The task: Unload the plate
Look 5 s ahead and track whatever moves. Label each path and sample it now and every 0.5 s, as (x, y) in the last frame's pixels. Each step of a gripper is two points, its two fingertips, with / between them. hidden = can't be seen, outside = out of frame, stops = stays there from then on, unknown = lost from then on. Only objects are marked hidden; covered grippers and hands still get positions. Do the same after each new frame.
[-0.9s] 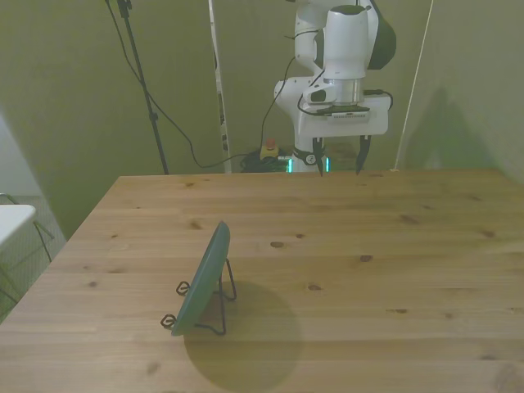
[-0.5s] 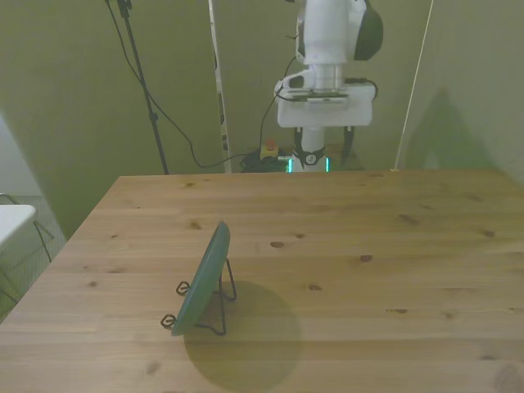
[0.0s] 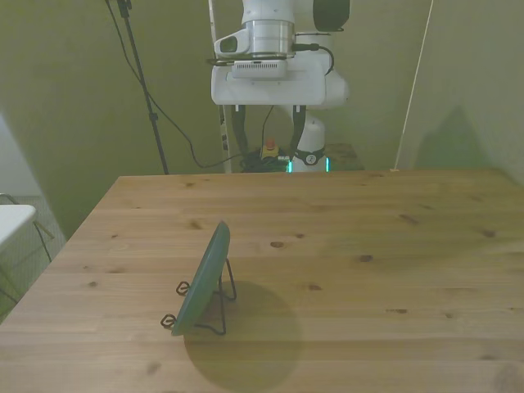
teal plate: (202, 278) (202, 278) (202, 278) (202, 278) (202, 278) (202, 278) (200, 277) (190, 271) (183, 267) (180, 254) (188, 188)
black wire plate stand: (201, 299) (201, 299) (201, 299) (201, 299) (201, 299) (201, 299) (200, 298) (195, 295) stops
robot gripper: (247, 165)/(290, 164) (225, 181)/(273, 182) (193, 200)/(239, 195) (190, 221)/(236, 209) (204, 231)/(249, 211) (202, 233)/(243, 213) (211, 234)/(235, 222) (218, 231)/(230, 225) (220, 228)/(225, 226) (219, 212)/(225, 210) (237, 145)/(243, 143)

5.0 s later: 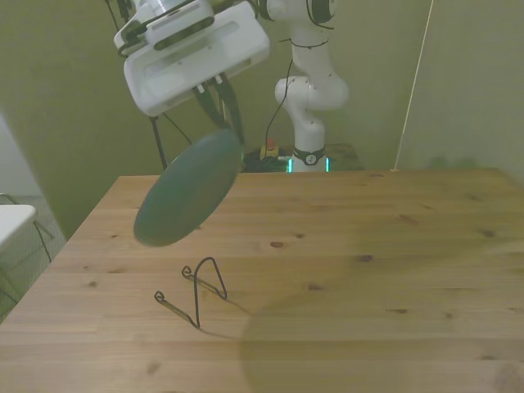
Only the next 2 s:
teal plate: (188, 188) (248, 195) (279, 207) (267, 226) (257, 242)
robot gripper: (237, 145)/(243, 143) (289, 160)/(293, 159) (315, 181)/(319, 180) (305, 211)/(309, 211) (297, 236)/(301, 235)

